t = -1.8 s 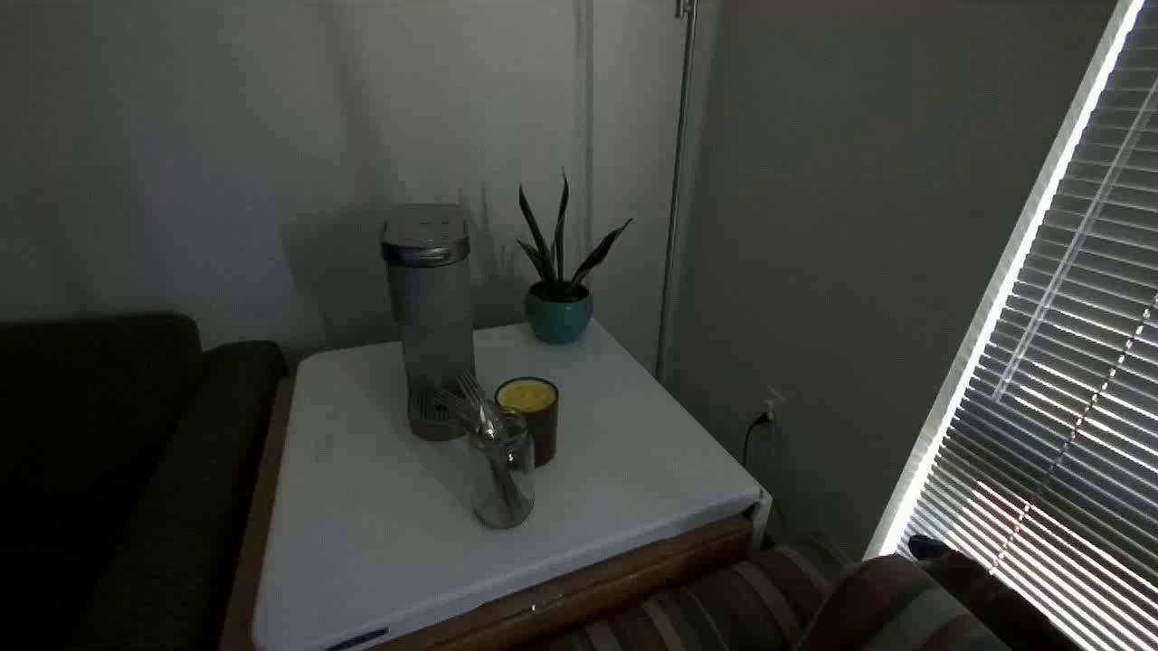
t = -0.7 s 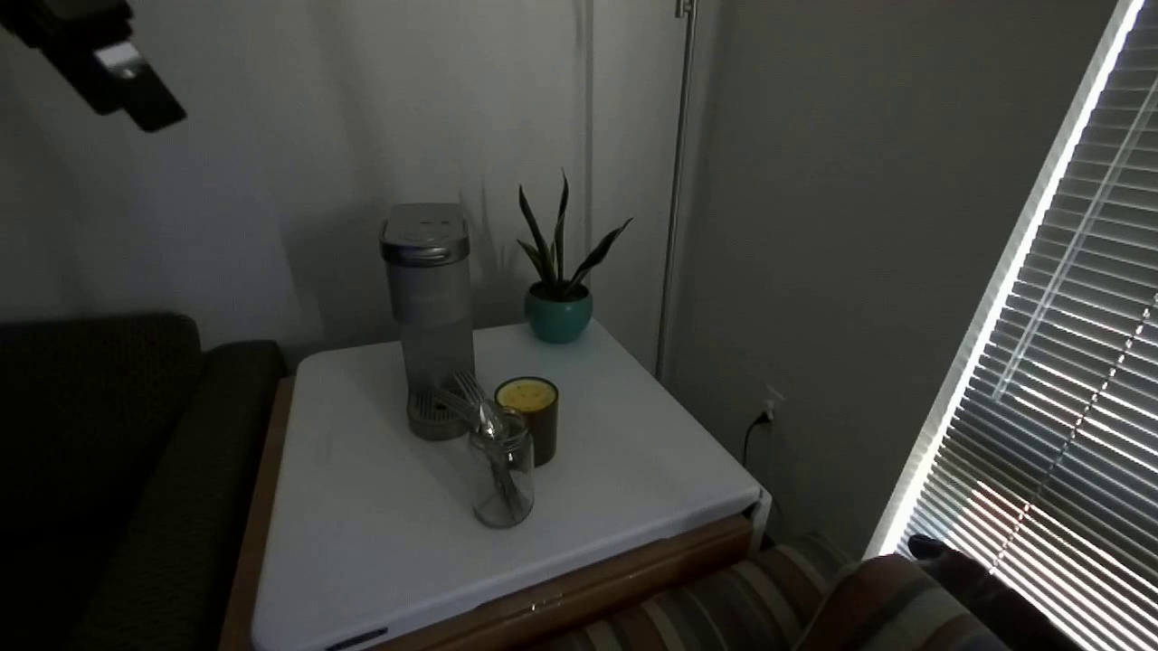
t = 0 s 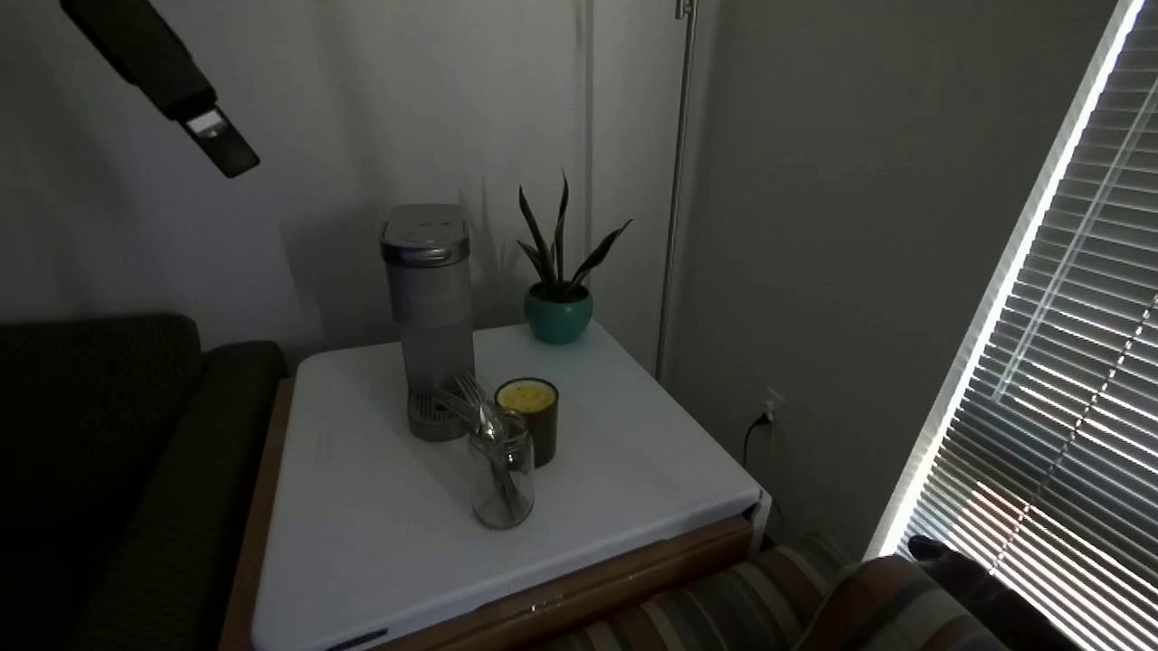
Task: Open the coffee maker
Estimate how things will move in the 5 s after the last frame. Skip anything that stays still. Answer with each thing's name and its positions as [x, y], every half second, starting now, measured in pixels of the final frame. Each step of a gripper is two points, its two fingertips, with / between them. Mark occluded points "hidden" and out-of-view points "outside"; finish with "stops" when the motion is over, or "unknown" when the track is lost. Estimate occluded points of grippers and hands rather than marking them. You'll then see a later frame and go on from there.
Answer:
gripper: [249, 161]/[215, 132] [286, 225]/[284, 176] [341, 281]/[335, 219] [343, 277]/[336, 216] [383, 263]/[375, 205] [376, 201]/[376, 137] [410, 194]/[408, 127] [409, 209]/[408, 143] [444, 301]/[449, 233] [436, 270]/[440, 240] [429, 267]/[429, 267]

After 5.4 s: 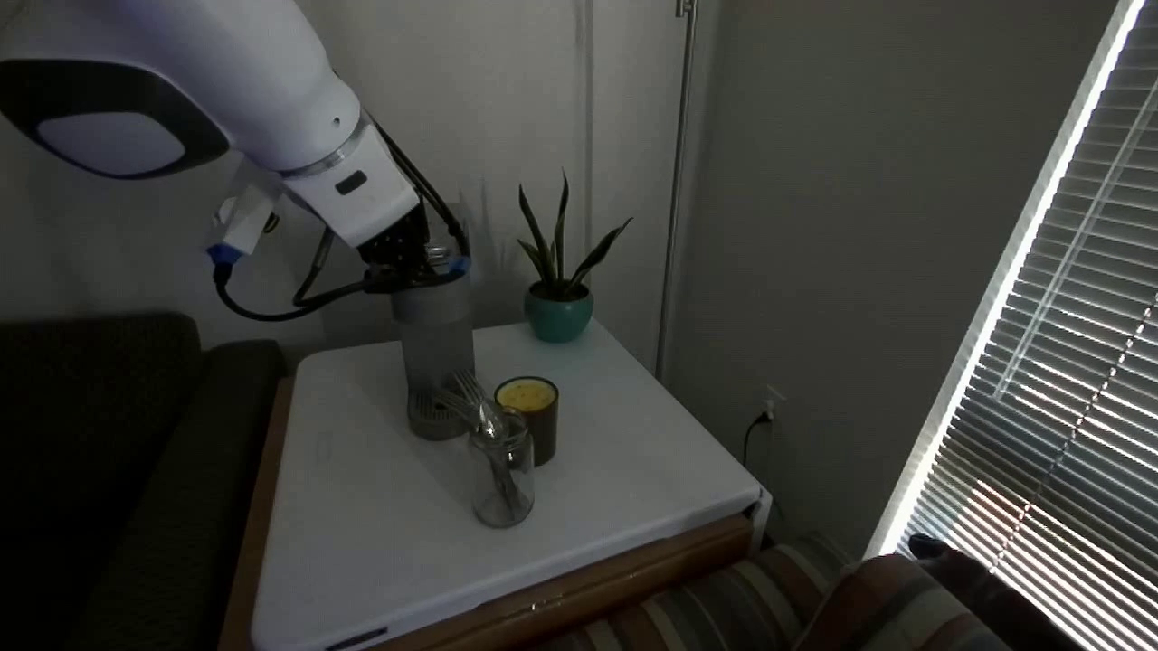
gripper: [430, 285]/[430, 284] [438, 271]/[438, 270] [445, 272]/[445, 272] [453, 262]/[453, 262] [455, 262]/[455, 262] [447, 282]/[447, 281] [435, 267]/[435, 266] [431, 254]/[431, 253] [431, 248]/[431, 247] [430, 239]/[430, 238] [429, 230]/[429, 230]

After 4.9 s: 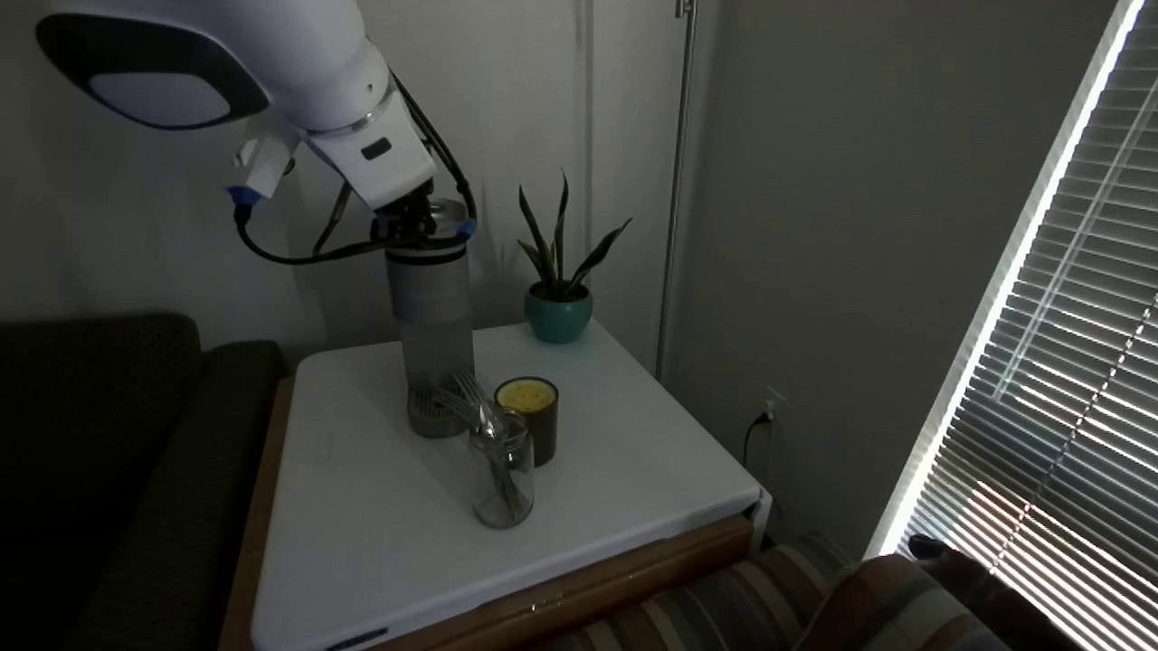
grey coffee maker lid with silver handle: [423, 222] [423, 216] [423, 209] [421, 204] [418, 201] stops
gripper: [429, 231]/[429, 230] [428, 220]/[428, 220] [427, 206]/[427, 206] [426, 196]/[426, 195] [423, 185]/[423, 184] [423, 174]/[423, 173] [425, 160]/[425, 160] [426, 147]/[426, 146] [428, 141]/[428, 140] [440, 121]/[440, 120] [468, 92]/[468, 92]

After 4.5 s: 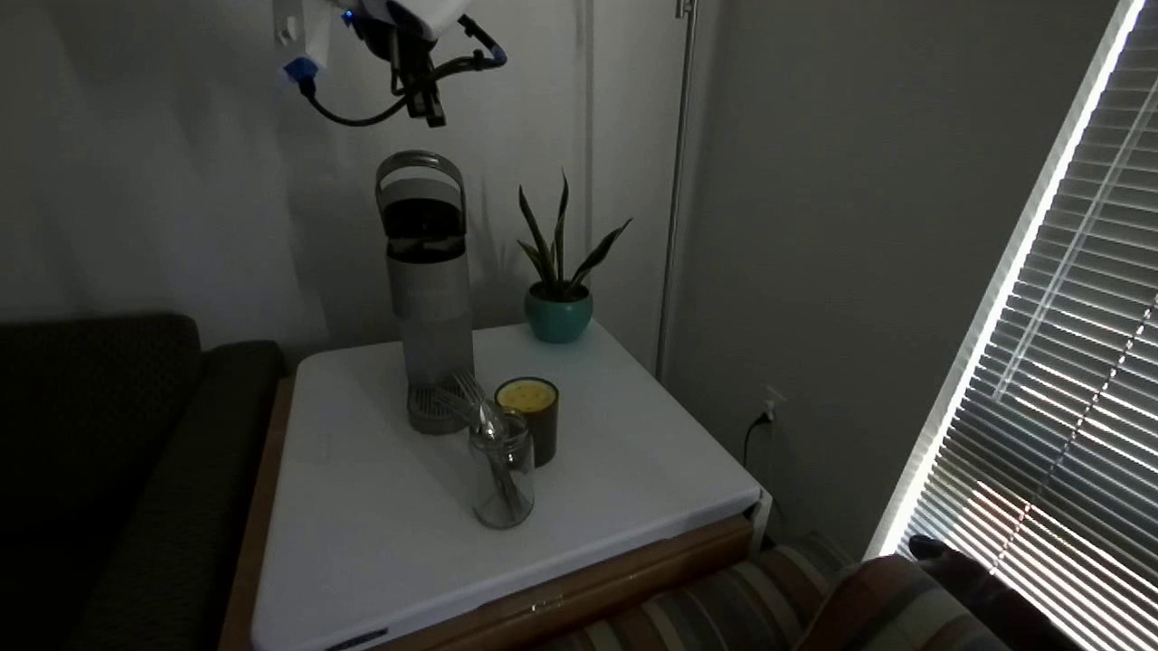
gripper: [438, 123]/[438, 123] [467, 95]/[467, 94] [463, 80]/[463, 80] [433, 93]/[432, 92] [421, 124]/[415, 98] [411, 142]/[406, 95] [400, 151]/[402, 108] stops

